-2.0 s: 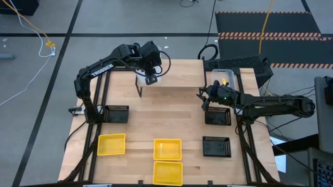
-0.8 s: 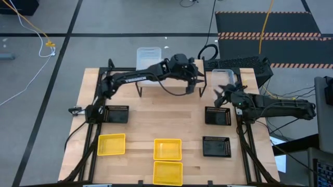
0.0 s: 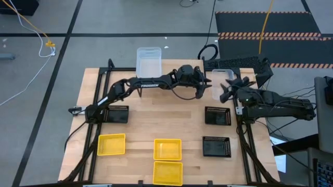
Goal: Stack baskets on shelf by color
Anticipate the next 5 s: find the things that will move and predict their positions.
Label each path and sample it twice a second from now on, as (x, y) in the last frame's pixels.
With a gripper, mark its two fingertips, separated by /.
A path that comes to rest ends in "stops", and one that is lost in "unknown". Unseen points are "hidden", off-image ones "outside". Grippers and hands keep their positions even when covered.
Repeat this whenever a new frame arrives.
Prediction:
clear plastic container: (223, 85) (223, 85) (223, 85) (229, 78) (226, 70) (203, 83) (191, 108) (186, 123) (185, 129) (186, 129) (186, 123)
robot's left gripper: (211, 82)/(212, 86) (201, 62)/(202, 67) (176, 44)/(177, 49) (164, 38)/(166, 44) (161, 37)/(163, 42) (159, 57)/(158, 62) (173, 93)/(169, 97) (175, 112)/(168, 118) (170, 121)/(166, 123) (167, 125)/(167, 125) (169, 118)/(169, 118)
robot's right gripper: (220, 85)/(225, 81) (213, 95)/(216, 91) (212, 96)/(216, 93) (216, 95)/(216, 95) (221, 76)/(222, 75) (211, 103)/(211, 103) (208, 121)/(208, 121) (204, 131)/(204, 131) (203, 133)/(203, 133) (204, 133)/(203, 132) (206, 133)/(204, 131)

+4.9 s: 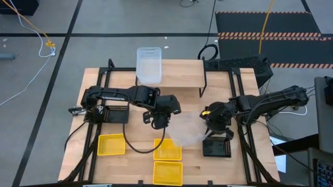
clear plastic container: (187, 129) (185, 102) (183, 74) (162, 44) (151, 42) (150, 47) (151, 52) (151, 54) (149, 54) (148, 59) (149, 61)
robot's left gripper: (170, 118)/(169, 118) (172, 111)/(172, 112) (175, 91)/(175, 92) (149, 64)/(149, 64) (138, 60)/(138, 60) (139, 67)/(139, 67) (139, 67)/(139, 67) (140, 71)/(139, 71) (139, 70)/(139, 70) (138, 66)/(137, 68) (136, 62)/(136, 65)
robot's right gripper: (207, 135)/(205, 134) (208, 126)/(205, 122) (221, 91)/(224, 82) (212, 91)/(215, 83) (212, 88)/(216, 81) (212, 86)/(216, 80) (210, 87)/(214, 81) stops

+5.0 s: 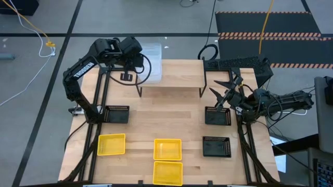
clear plastic container: (149, 61) (149, 62) (149, 62) (148, 61) (148, 57) (148, 50) (149, 51) (150, 52) (149, 52) (148, 53) (149, 57)
clear plastic container stack: (149, 65) (149, 65) (149, 64) (148, 64) (148, 62) (148, 58) (149, 58) (149, 58) stops
robot's left gripper: (136, 62)/(136, 65) (142, 60)/(141, 67) (153, 53)/(155, 60) (158, 59)/(160, 65) (157, 63)/(157, 64) (159, 62)/(160, 62) (159, 61)/(159, 61) (161, 62)/(161, 63) (160, 61)/(160, 61) (160, 64)/(160, 64) (159, 61)/(160, 64)

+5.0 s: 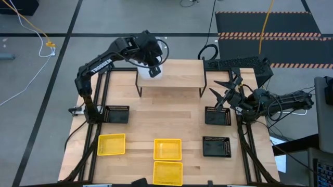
clear plastic container: (149, 57) (149, 58) (149, 64) stops
robot's left gripper: (159, 61)/(160, 64) (154, 67)/(155, 69) (159, 75)/(159, 76) (154, 72)/(155, 73) (155, 72)/(156, 73) (158, 73)/(159, 75) (152, 93)/(152, 95) (147, 94)/(148, 95) (144, 106)/(145, 107) (134, 111)/(135, 112) (133, 112)/(134, 113)
robot's right gripper: (210, 88)/(214, 82) (210, 88)/(214, 82) (210, 88)/(214, 82) (210, 88)/(214, 81) (209, 89)/(213, 83) (206, 92)/(210, 85) (200, 93)/(202, 86) (198, 87)/(202, 82) (190, 96)/(192, 90) (188, 107)/(189, 102) (188, 104)/(190, 99)

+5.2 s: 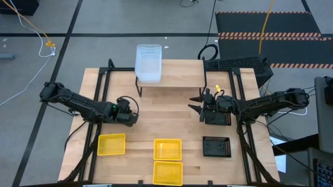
black plastic basket: (116, 114) (116, 114) (117, 112) (122, 96) (150, 50) (178, 55) (176, 62) (173, 68) stops
robot's left gripper: (128, 110)/(131, 111) (126, 111)/(131, 112) (131, 116)/(131, 117) (135, 103)/(135, 103) (157, 69)/(157, 70) (182, 69)/(182, 69) (182, 73)/(182, 73) (177, 79)/(178, 79) (175, 78)/(175, 79) (178, 76)/(178, 80) (162, 83)/(163, 87)

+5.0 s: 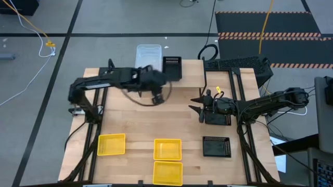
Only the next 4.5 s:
black plastic basket: (218, 116) (218, 116) (218, 116) (218, 116) (218, 116) (210, 117) stops
robot's left gripper: (162, 83)/(163, 87) (143, 113)/(146, 117) (172, 106)/(172, 110) (189, 105)/(188, 109) (198, 108)/(197, 112) (196, 111)/(195, 114) (200, 116)/(198, 119) (199, 115)/(197, 119) (201, 113)/(199, 117) (200, 116)/(197, 122)
robot's right gripper: (189, 105)/(190, 100) (188, 102)/(190, 97) (192, 98)/(194, 93) (205, 109)/(208, 104) (210, 114)/(214, 112) (198, 117)/(201, 113) (200, 110)/(202, 107) (203, 110)/(205, 106) (202, 110)/(204, 106) (203, 113)/(204, 109)

